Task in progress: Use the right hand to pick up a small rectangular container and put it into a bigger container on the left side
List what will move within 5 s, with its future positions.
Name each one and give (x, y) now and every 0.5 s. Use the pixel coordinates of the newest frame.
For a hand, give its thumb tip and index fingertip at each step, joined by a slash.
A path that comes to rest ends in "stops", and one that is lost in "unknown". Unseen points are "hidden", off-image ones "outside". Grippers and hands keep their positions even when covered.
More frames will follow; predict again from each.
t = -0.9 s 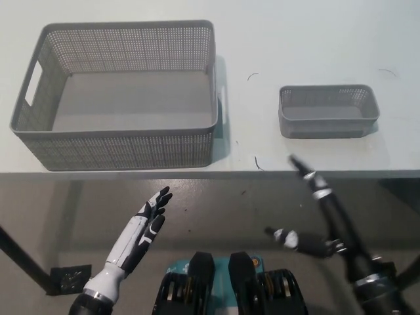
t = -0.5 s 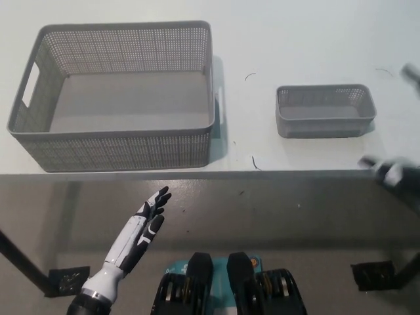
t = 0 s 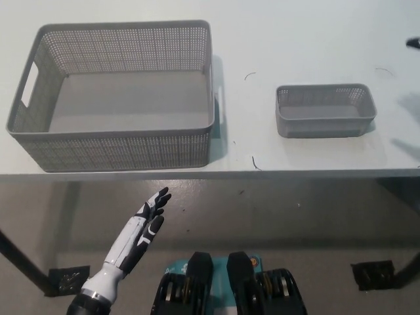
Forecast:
small gray rectangular basket: (328, 110) (328, 110) (328, 110) (328, 110) (328, 110) (329, 111) (328, 112) (329, 113) (326, 120) (326, 107) (339, 45)
right robot hand: (407, 43)/(419, 0) (388, 34)/(397, 0) (359, 38)/(355, 0) (335, 64)/(319, 16) (322, 99)/(307, 50) (318, 121)/(303, 69) (317, 128)/(303, 75) (316, 131)/(304, 78) (308, 140)/(311, 88) (305, 115)/(317, 71) (322, 53)/(339, 18)

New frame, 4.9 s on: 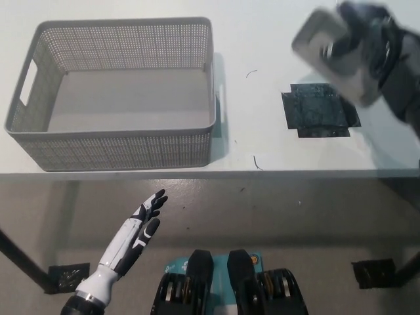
small gray rectangular basket: (339, 56) (341, 0) hidden (127, 33) (143, 76) (157, 107) stops
left robot hand: (158, 220)/(164, 190) (159, 220)/(164, 190) (162, 219)/(167, 190) (171, 218)/(177, 188) (177, 214)/(184, 184) (180, 210)/(187, 182) (177, 209)/(184, 180) (177, 211)/(183, 185) (177, 213)/(183, 188) (177, 218)/(182, 192) (172, 228)/(178, 201)
right robot hand: (322, 53)/(339, 18) outside outside (111, 13)/(121, 0) (125, 27)/(126, 0) (114, 48)/(116, 0) outside outside (288, 93)/(309, 60) (284, 242)/(297, 171) (271, 279)/(287, 204)

